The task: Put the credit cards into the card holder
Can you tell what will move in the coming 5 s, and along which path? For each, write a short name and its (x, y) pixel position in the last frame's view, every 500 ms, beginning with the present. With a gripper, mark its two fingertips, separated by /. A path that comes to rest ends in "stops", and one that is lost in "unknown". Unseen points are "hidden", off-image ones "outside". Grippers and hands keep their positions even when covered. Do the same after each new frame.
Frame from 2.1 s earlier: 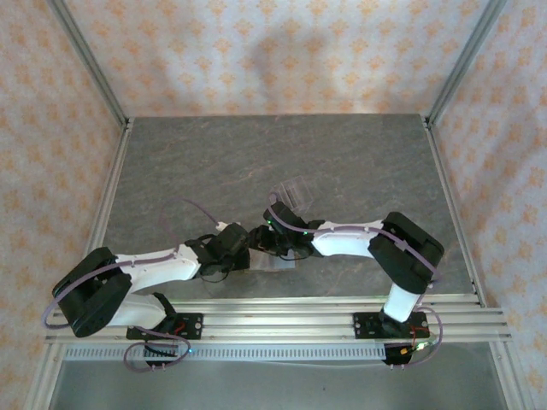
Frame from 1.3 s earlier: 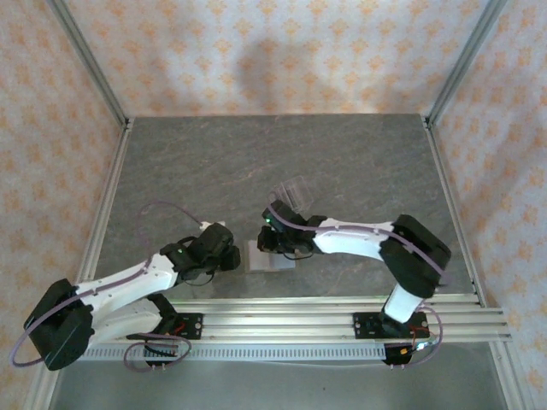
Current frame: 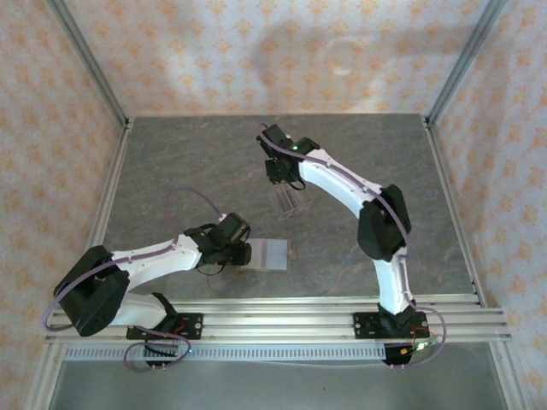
white credit card: (291, 197) (291, 197) (291, 197) (291, 197) (291, 197) (290, 197) (289, 196) (288, 192) (287, 187) (278, 226) (268, 242)
robot's right gripper: (279, 175)/(286, 174) (275, 174)/(280, 172) (278, 178)/(282, 177) (279, 180)/(282, 178) (279, 180)/(282, 179) (281, 181)/(281, 180) (282, 181)/(282, 181) (283, 173)/(283, 173) (283, 169)/(283, 169) (275, 206)/(275, 206) (269, 223)/(269, 223)

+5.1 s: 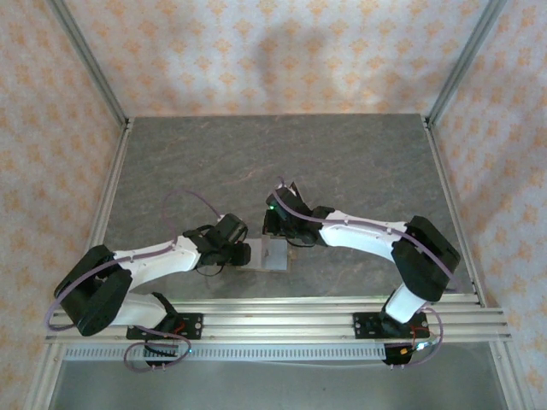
robot's right gripper: (268, 222)/(268, 222) (272, 221)/(272, 221) (271, 226)/(271, 226) (268, 229)/(273, 230) (268, 237)/(271, 238) stops

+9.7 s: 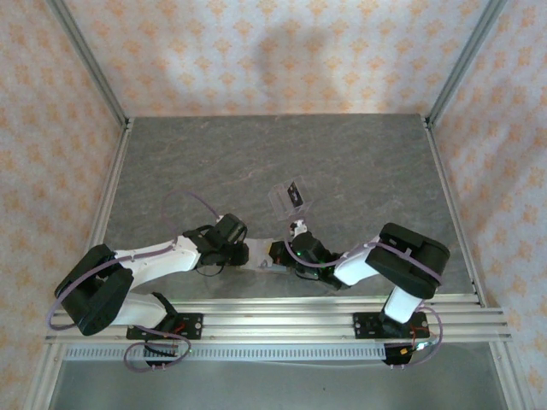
white credit card: (266, 254) (267, 255) (266, 255) (265, 255) (262, 255) (256, 254) (252, 254) stops
robot's right gripper: (270, 247)/(270, 247) (271, 249)/(271, 249) (270, 250)/(270, 250) (269, 249)/(269, 249) (264, 249)/(264, 249) (258, 248)/(258, 249) (256, 247)/(261, 249) (260, 248)/(265, 249) (262, 248)/(262, 248) (264, 251)/(264, 251) (267, 249)/(269, 249)

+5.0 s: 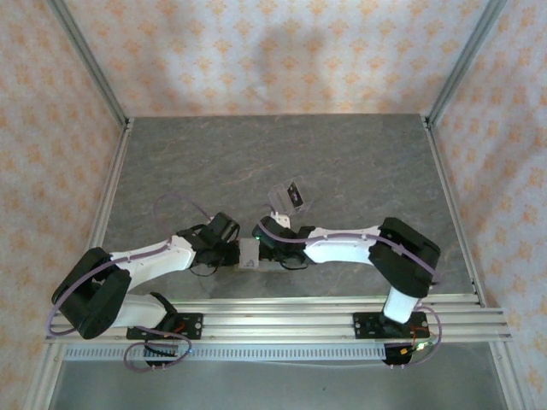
robot's left gripper: (233, 257)/(235, 256) (237, 257)/(239, 256) (238, 257)/(240, 257) (240, 259)/(242, 259) (242, 260)/(244, 260) (242, 260)/(245, 260) (235, 264)/(240, 263) (221, 265)/(232, 263) (230, 251)/(247, 251) (235, 254)/(249, 254) (234, 257)/(246, 257)
robot's right gripper: (267, 249)/(268, 249) (273, 240)/(280, 239) (274, 244)/(282, 243) (275, 244)/(275, 244) (274, 242)/(274, 242) (255, 240)/(260, 241) (241, 239)/(248, 240) (237, 222)/(247, 223) (295, 179)/(302, 180) (296, 188)/(304, 187) (294, 192)/(301, 191)

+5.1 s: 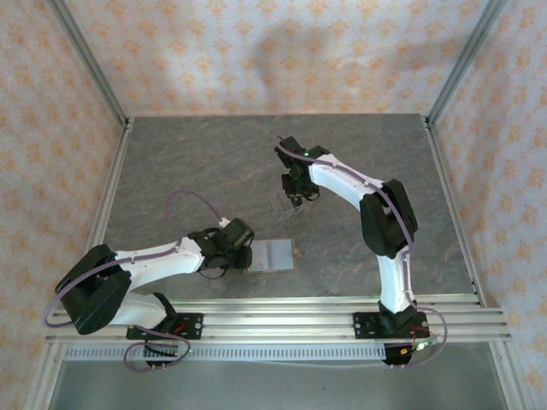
black credit card: (295, 195) (294, 195) (294, 195) (290, 210) (271, 236) (271, 238) (272, 240) (271, 245) (270, 250) (269, 255) (262, 255)
robot's right gripper: (294, 193)/(300, 193) (297, 193)/(297, 193) (295, 186)/(295, 186) (295, 210)/(295, 210) (276, 234)/(276, 234) (278, 239)/(278, 239) (277, 239)/(277, 239) (277, 247)/(277, 247) (277, 253)/(277, 253) (276, 254)/(276, 254) (267, 255)/(267, 255)

